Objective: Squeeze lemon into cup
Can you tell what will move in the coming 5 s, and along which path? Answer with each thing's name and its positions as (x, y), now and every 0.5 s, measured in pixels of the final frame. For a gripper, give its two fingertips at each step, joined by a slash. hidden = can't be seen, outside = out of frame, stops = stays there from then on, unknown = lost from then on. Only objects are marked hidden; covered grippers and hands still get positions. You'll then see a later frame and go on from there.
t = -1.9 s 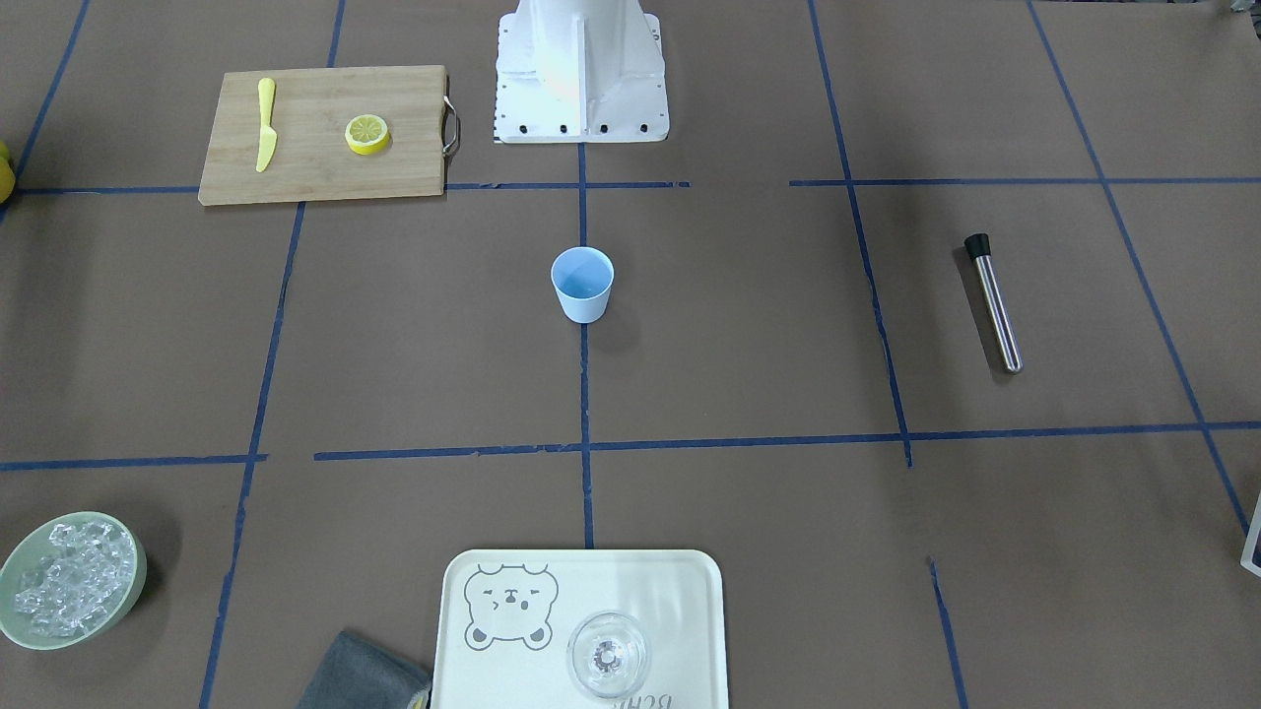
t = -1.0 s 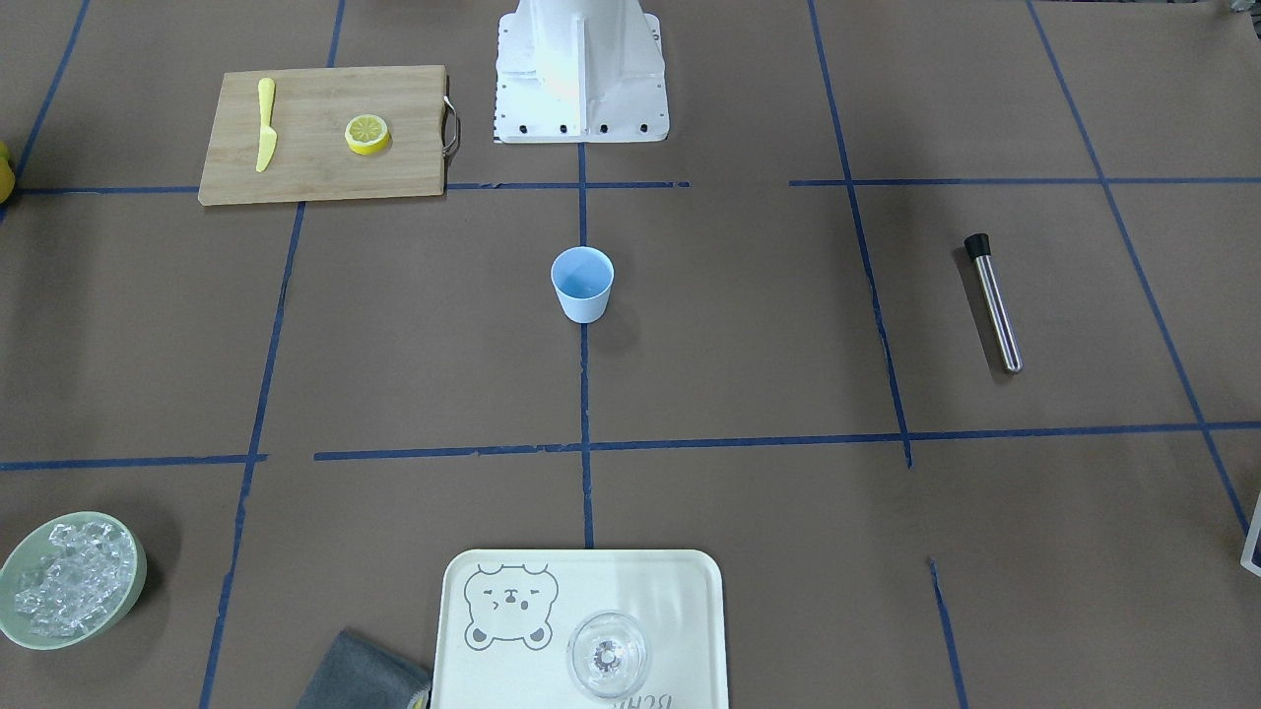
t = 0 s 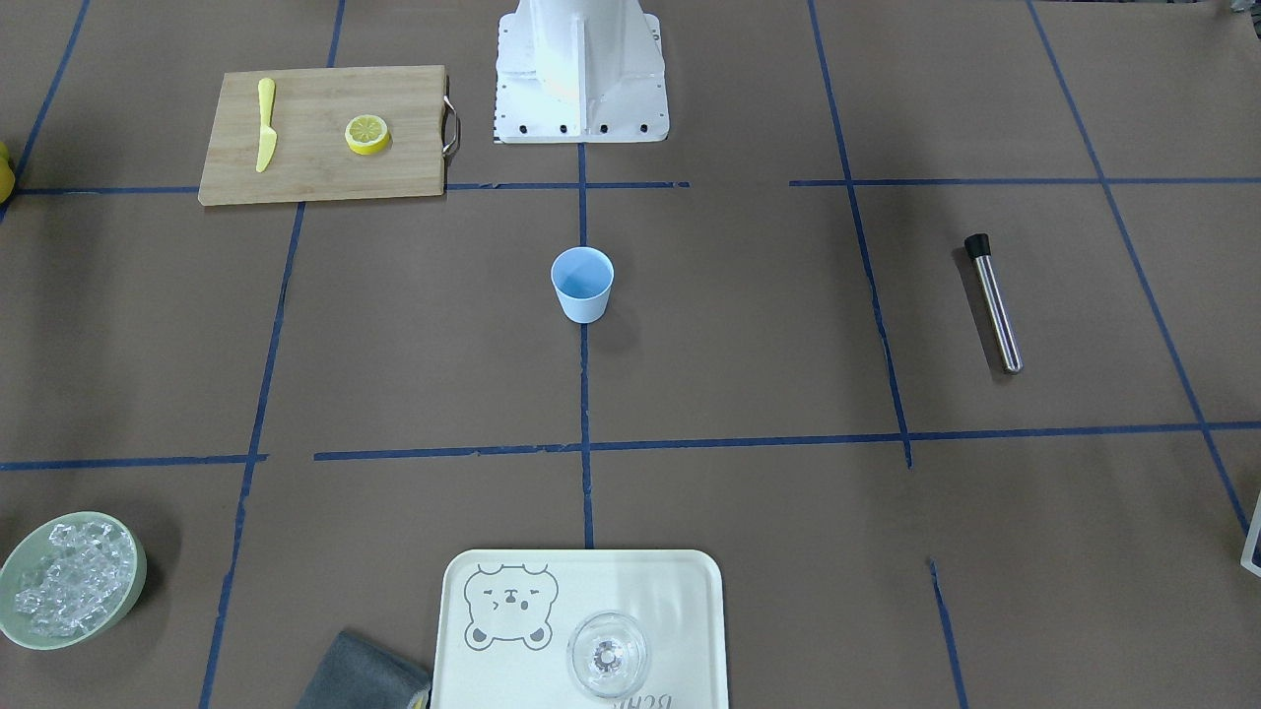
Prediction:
robot's right gripper: outside (152, 256)/(84, 267) (355, 169)/(295, 177) (390, 129)/(333, 133) (389, 131)/(332, 132) (389, 131)/(332, 132) (392, 133)/(337, 134) (394, 136)/(346, 137) (388, 143)/(349, 143) (382, 147)/(347, 147) (373, 143)/(348, 143)

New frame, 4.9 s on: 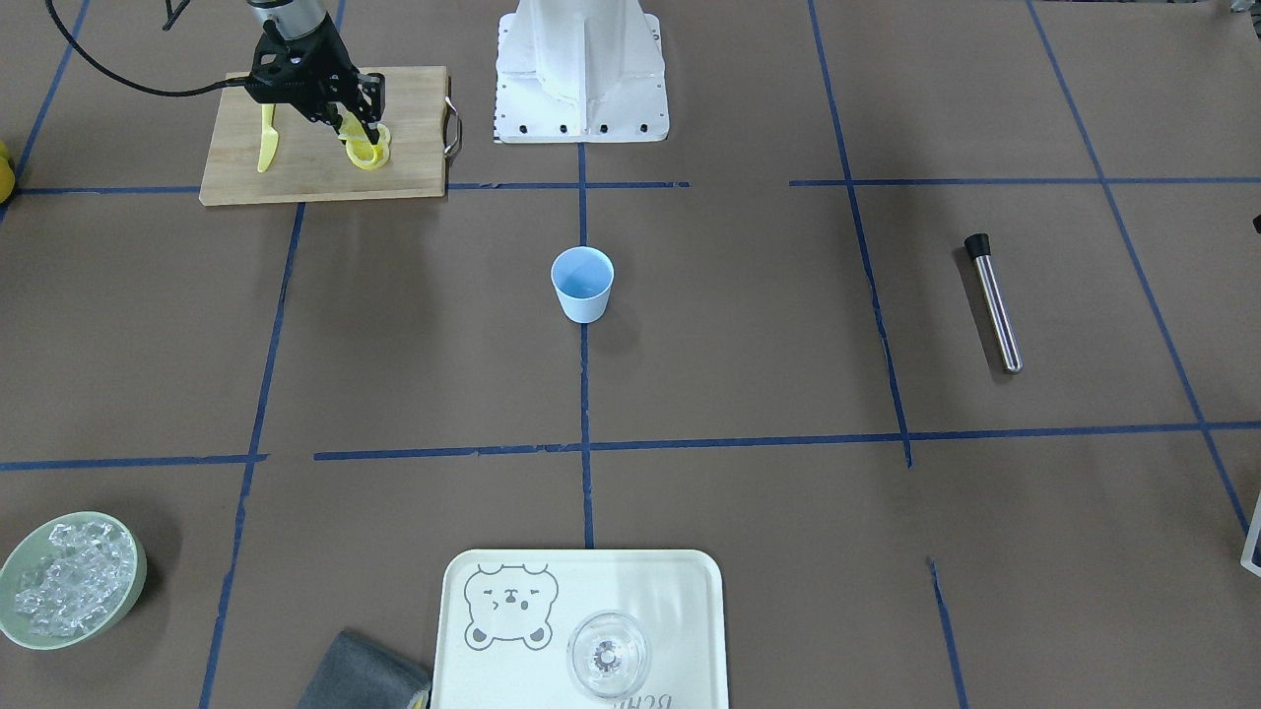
lemon slice: (357, 134) (360, 131) (363, 128) (409, 153) (491, 204) (567, 250) hidden hidden hidden hidden (585, 293)
robot's left gripper: outside/(1259, 230) outside/(1259, 230) outside/(1259, 230) outside/(1259, 230) outside/(1259, 229) outside/(1258, 228) outside/(1258, 227) outside/(1256, 223) outside/(1223, 228) (1164, 300)/(1098, 282) (1085, 333)/(1020, 327)
robot's right gripper: (375, 144)/(350, 145) (363, 135)/(336, 135) (369, 137)/(341, 137) (434, 160)/(405, 161) (528, 228)/(497, 225) (594, 271)/(556, 266) (600, 280)/(558, 274) (603, 276)/(553, 269) (569, 272)/(510, 263) (383, 292)/(312, 284) (162, 304)/(81, 303)

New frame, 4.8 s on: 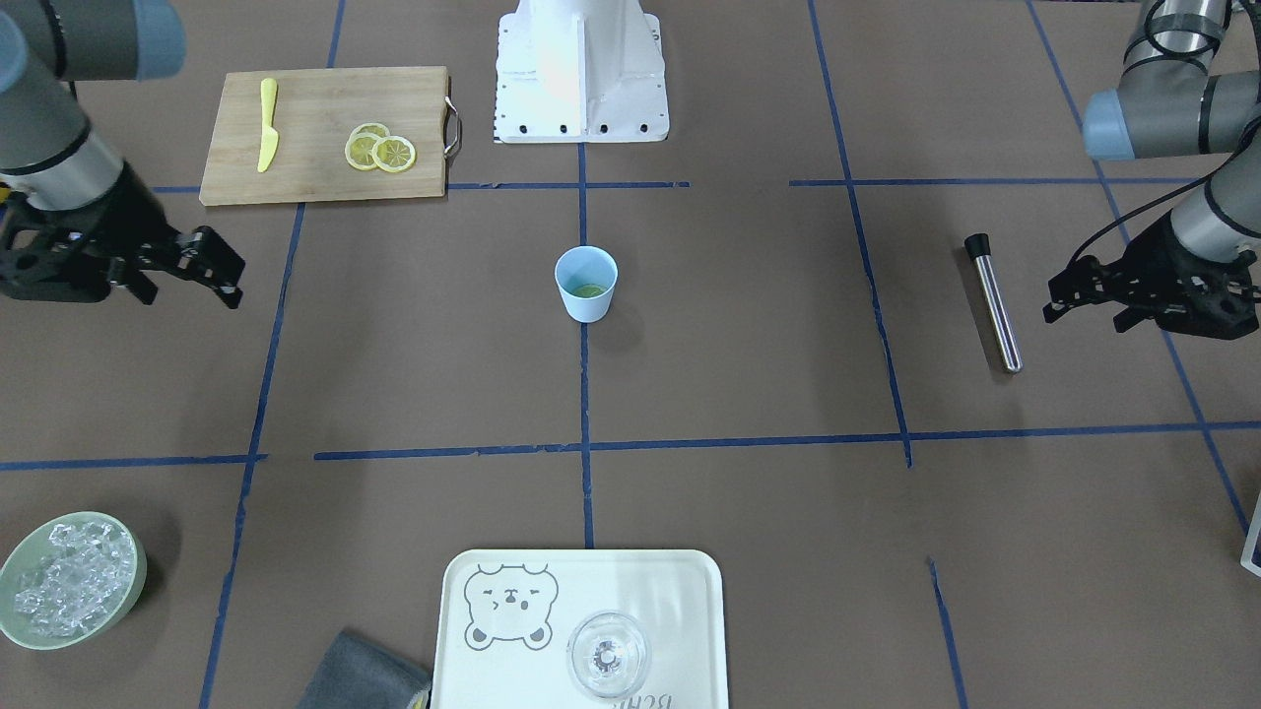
steel muddler with black tip: (993, 301) (993, 301) (990, 300) (980, 296) (971, 293) (889, 281) (766, 260) (646, 235) (584, 225) (573, 233) (575, 249)
robot's left gripper: (1115, 325)/(1049, 315) (1057, 337)/(994, 333) (1033, 337)/(984, 335) (1017, 340)/(986, 337) (989, 331)/(969, 328) (884, 320)/(863, 311) (669, 243)/(650, 225) (591, 231)/(571, 214) (571, 230)/(550, 215) (561, 231)/(540, 217) (563, 245)/(543, 232)
robot's right gripper: (245, 302)/(167, 298) (108, 299)/(30, 302) (98, 296)/(22, 300) stops

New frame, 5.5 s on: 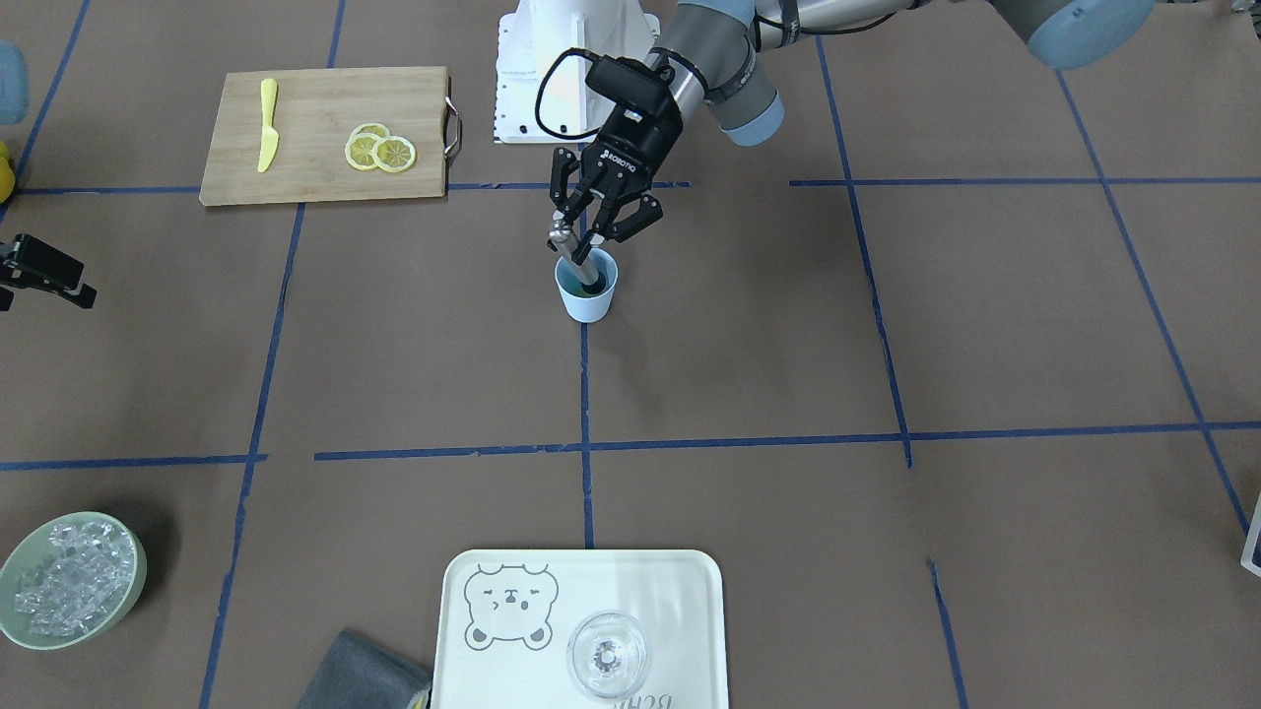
steel muddler with black tip: (577, 264) (574, 260) (571, 256) (567, 252) (602, 273) (722, 301) (894, 333) (974, 332) (1016, 318) stops
robot's left gripper: (570, 261)/(550, 250) (576, 274)/(557, 263) (572, 273)/(553, 261) (560, 252)/(539, 239) (602, 281)/(576, 268) (749, 355)/(721, 346) (947, 379)/(921, 378) (1019, 382)/(996, 382) (1036, 357)/(1015, 358) stops

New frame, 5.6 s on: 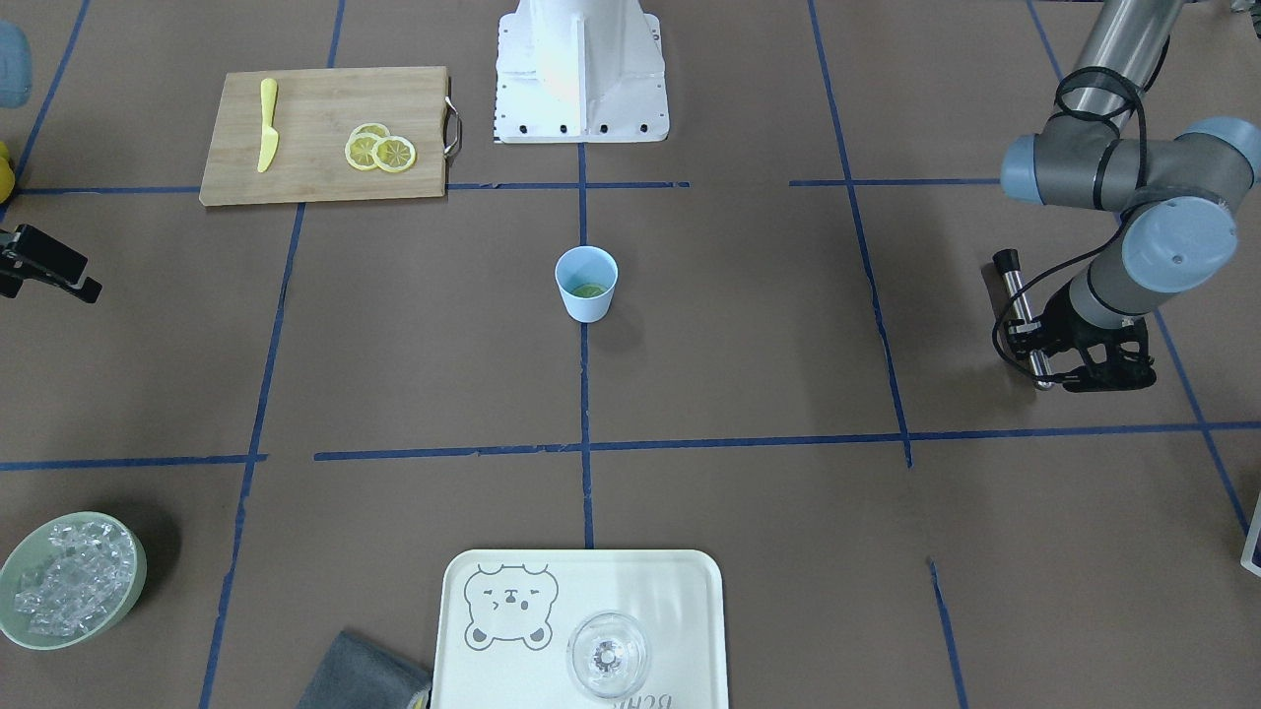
robot's left gripper: (1040, 353)/(1018, 353) (1043, 352)/(1013, 354) (1090, 354)/(1027, 355) (1253, 332)/(1172, 327) outside outside outside outside outside outside outside
robot's right gripper: (94, 293)/(21, 289) (95, 293)/(21, 289) (94, 292)/(20, 287) (49, 294)/outside outside outside stops

